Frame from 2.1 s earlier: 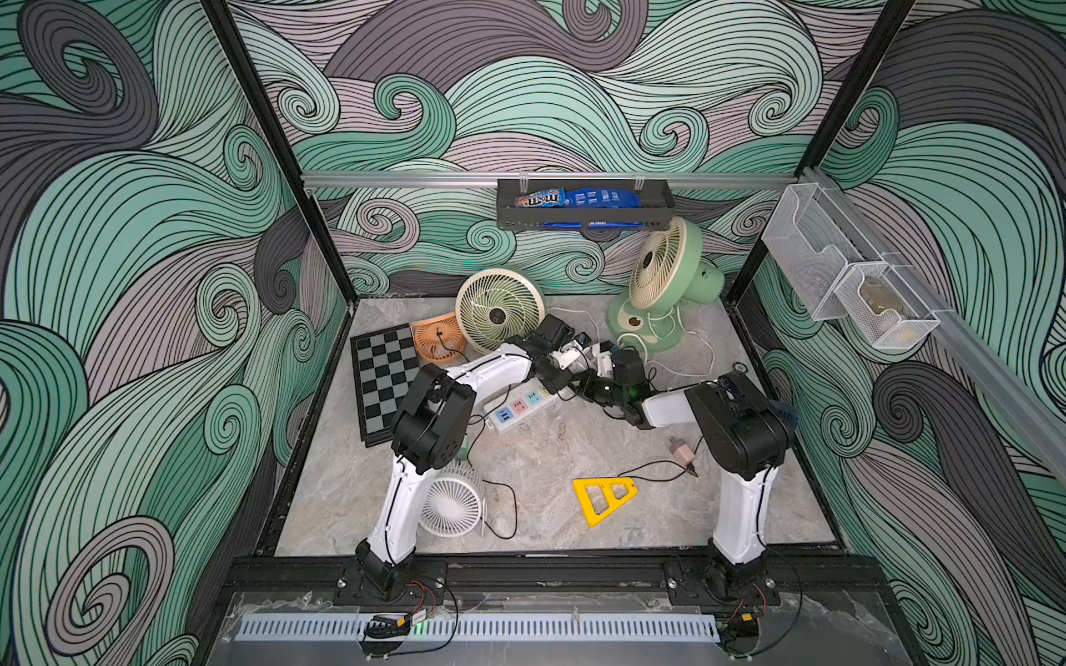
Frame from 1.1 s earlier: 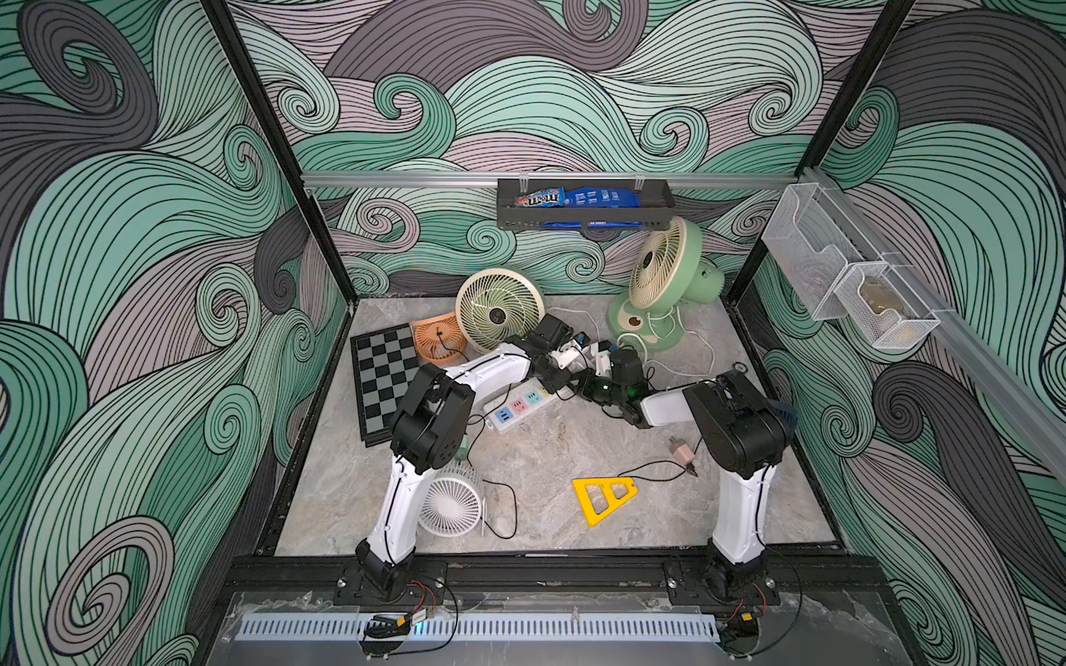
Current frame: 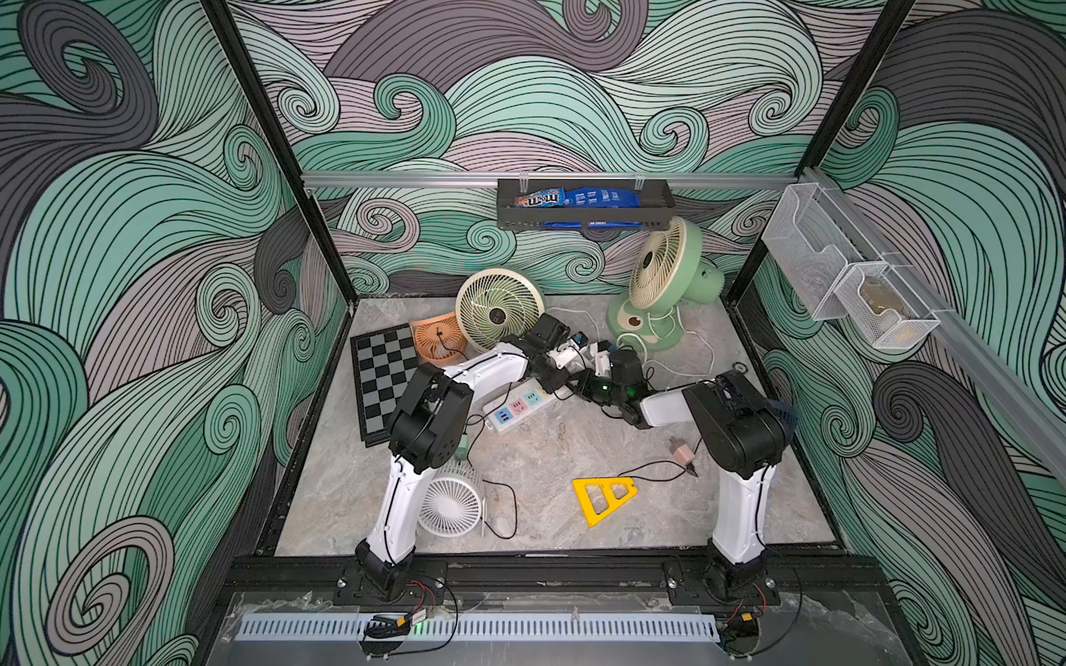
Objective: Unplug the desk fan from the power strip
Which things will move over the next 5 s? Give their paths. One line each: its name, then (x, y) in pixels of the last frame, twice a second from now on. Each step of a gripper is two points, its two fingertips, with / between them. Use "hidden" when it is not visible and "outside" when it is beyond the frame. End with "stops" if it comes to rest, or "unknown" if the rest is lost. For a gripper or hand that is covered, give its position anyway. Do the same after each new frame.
robot's left gripper: (560, 376)/(563, 379) (559, 376)/(561, 379) (558, 375)/(560, 378) (556, 375)/(559, 378) (554, 373)/(556, 376) (555, 374)/(557, 377) (539, 345)/(542, 348) (529, 357)/(532, 360) (523, 359)/(531, 366) (532, 350)/(543, 360) (550, 356)/(559, 366)
robot's right gripper: (564, 381)/(565, 381) (564, 381)/(564, 381) (564, 381)/(564, 381) (563, 381)/(564, 381) (563, 382)/(563, 382) (562, 382)/(562, 383) (562, 382)/(562, 382) (565, 382)/(566, 383) (584, 360)/(586, 361) (581, 366)/(582, 366) (578, 371)/(579, 371)

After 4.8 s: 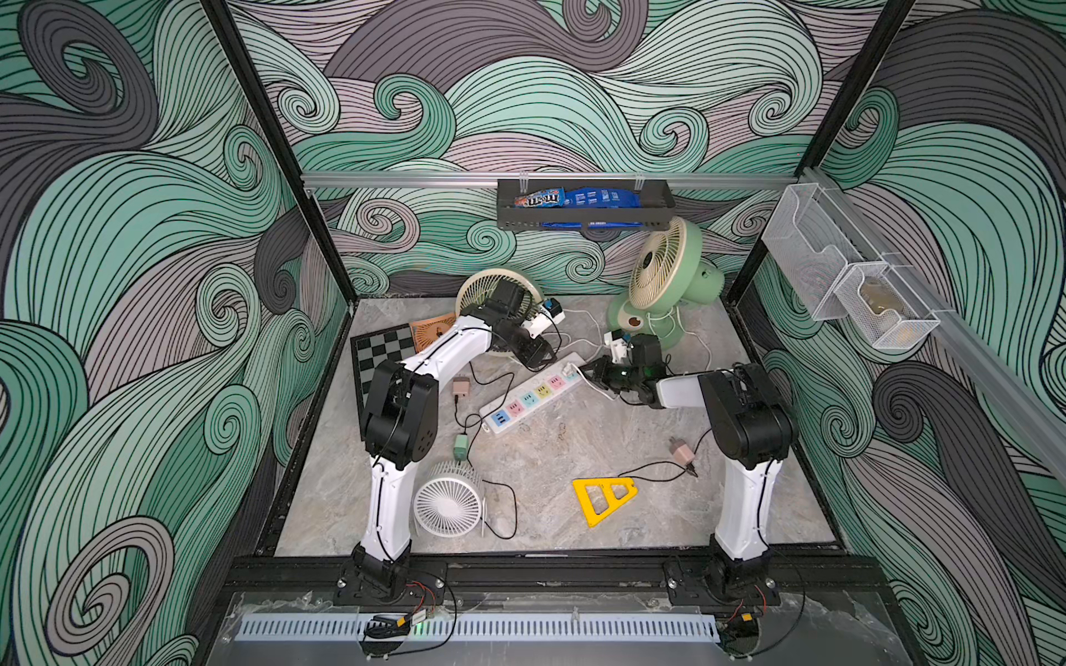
robot's left gripper: (545, 349)/(554, 359) (557, 367)/(566, 378) (558, 359)/(567, 370) (567, 364)/(575, 373) stops

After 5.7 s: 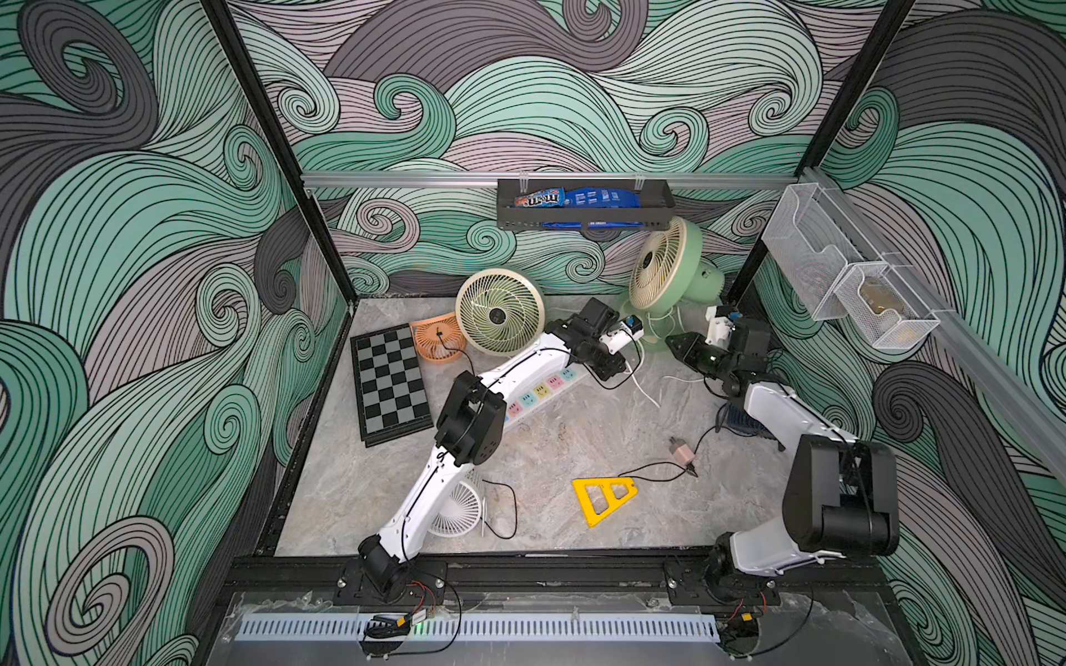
robot's left gripper: (621, 366)/(624, 369) (627, 387)/(629, 390) (624, 385)/(632, 394) (609, 371)/(623, 388) (516, 355)/(542, 373) (430, 371)/(462, 378) (407, 395)/(441, 399) (406, 393)/(440, 398) (399, 388)/(435, 391) stops
robot's right gripper: (668, 338)/(674, 343) (676, 359)/(685, 366) (674, 357)/(688, 367) (687, 352)/(705, 365) (687, 350)/(715, 363) (662, 363)/(694, 369) (653, 372)/(689, 372) stops

